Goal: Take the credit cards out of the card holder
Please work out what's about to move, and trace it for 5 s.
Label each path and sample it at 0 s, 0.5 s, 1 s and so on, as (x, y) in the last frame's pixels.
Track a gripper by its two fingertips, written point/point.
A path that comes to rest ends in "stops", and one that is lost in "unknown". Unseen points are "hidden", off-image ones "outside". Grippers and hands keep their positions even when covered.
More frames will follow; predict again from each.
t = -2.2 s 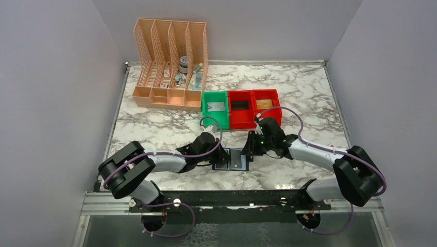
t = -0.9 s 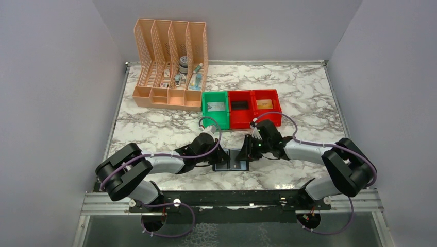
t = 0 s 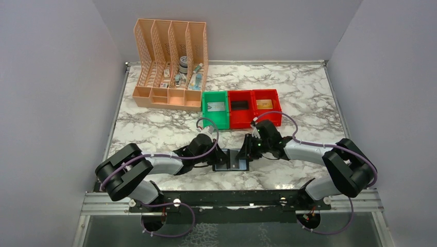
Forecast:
black credit card: (233, 160) (232, 160) (232, 160) (232, 159) (232, 159) (229, 158) (221, 148) (208, 144) (212, 143) (222, 137) (228, 138)
robot's left gripper: (229, 158)/(229, 157) (227, 157)/(227, 157) (227, 158)/(229, 157) (230, 157)/(230, 157) (230, 158)/(231, 158) (228, 157)/(228, 157) (220, 144)/(220, 144) (205, 143)/(205, 143) (212, 144)/(212, 144) (220, 137)/(220, 137) (225, 137)/(225, 137)
robot's right gripper: (238, 156)/(241, 157) (238, 155)/(242, 155) (235, 156)/(238, 156) (237, 155)/(240, 155) (236, 154)/(239, 155) (237, 154)/(240, 154) (237, 146)/(242, 146) (226, 154)/(229, 154) (231, 146)/(238, 146) (252, 127)/(259, 128) (242, 134)/(244, 134)

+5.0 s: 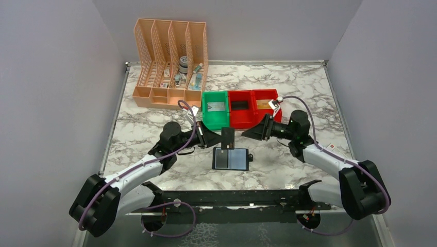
black credit card: (228, 138) (229, 136) (229, 136) (234, 128) (242, 109) (240, 102) (237, 104) hidden hidden hidden (240, 105)
robot's left gripper: (225, 137)/(225, 137) (226, 136)/(226, 136) (227, 136)/(227, 136) (220, 139)/(227, 139) (196, 131)/(213, 131) (172, 131)/(192, 131) (164, 129)/(185, 127) (163, 129)/(184, 128) (163, 128)/(184, 128) (163, 128)/(184, 128) (167, 130)/(188, 130)
robot's right gripper: (242, 134)/(244, 134) (234, 138)/(234, 138) (232, 136)/(232, 136) (235, 129)/(235, 128) (245, 107)/(246, 106) (242, 101)/(243, 101) (242, 99)/(243, 99) (239, 101)/(240, 100) (239, 103)/(239, 102) (238, 107)/(239, 103) (237, 100)/(241, 97)

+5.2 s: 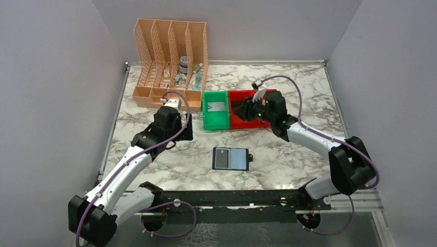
robot's left gripper: (171, 130)/(191, 131) (178, 133)/(196, 134) (197, 142)/(207, 142) (214, 151)/(220, 151) (215, 156)/(220, 156) (213, 155)/(219, 155) (216, 158)/(219, 159) (218, 159)/(218, 159) (218, 160)/(218, 160) (215, 159)/(216, 159) (208, 155)/(217, 155)
robot's right gripper: (233, 112)/(236, 111) (229, 145)/(231, 145) (230, 156)/(232, 156) (229, 158)/(231, 158) (229, 152)/(232, 152) (228, 158)/(231, 158) (228, 157)/(230, 157) (228, 157)/(230, 157) (228, 157)/(229, 157) (231, 156)/(232, 156) (232, 158)/(232, 158)

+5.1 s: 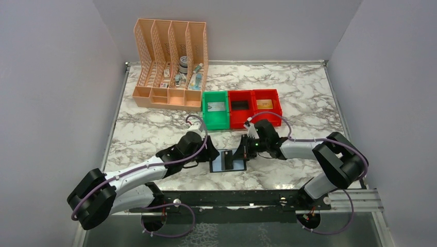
black credit card: (227, 160) (227, 160) (227, 160) (229, 157) (232, 153) (240, 139) (251, 120) (254, 107) (245, 104) (238, 104) hidden
robot's left gripper: (210, 153)/(219, 153) (220, 161)/(221, 161) (221, 161)/(221, 161) (218, 160)/(219, 160) (216, 155)/(221, 156) (203, 154)/(217, 154) (199, 151)/(217, 152) (193, 145)/(210, 143) (193, 146)/(210, 144) (195, 148)/(211, 146) (195, 149)/(211, 148)
robot's right gripper: (232, 158)/(232, 158) (232, 159)/(233, 160) (229, 158)/(230, 159) (231, 157)/(231, 157) (234, 157)/(235, 157) (242, 140)/(242, 140) (251, 124)/(251, 123) (256, 107)/(257, 107) (248, 107)/(248, 106) (243, 100)/(244, 100) (243, 102)/(243, 101)

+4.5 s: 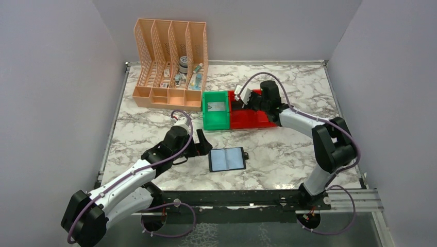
robot's left gripper: (195, 148)/(211, 146) (195, 149)/(211, 148) (196, 149)/(212, 148) (198, 150)/(214, 149) (202, 151)/(217, 151) (206, 155)/(217, 154) (210, 160)/(221, 159) (217, 161)/(223, 161) (217, 160)/(219, 160) (217, 161)/(218, 161) (216, 159)/(222, 160)
robot's right gripper: (243, 100)/(244, 100) (243, 102)/(243, 101) (240, 102)/(241, 101) (240, 106)/(241, 100) (240, 104)/(245, 98) (230, 145)/(234, 144) (236, 156)/(241, 155) (237, 157)/(241, 156) (234, 156)/(240, 155) (236, 157)/(243, 156) (239, 157)/(245, 156)

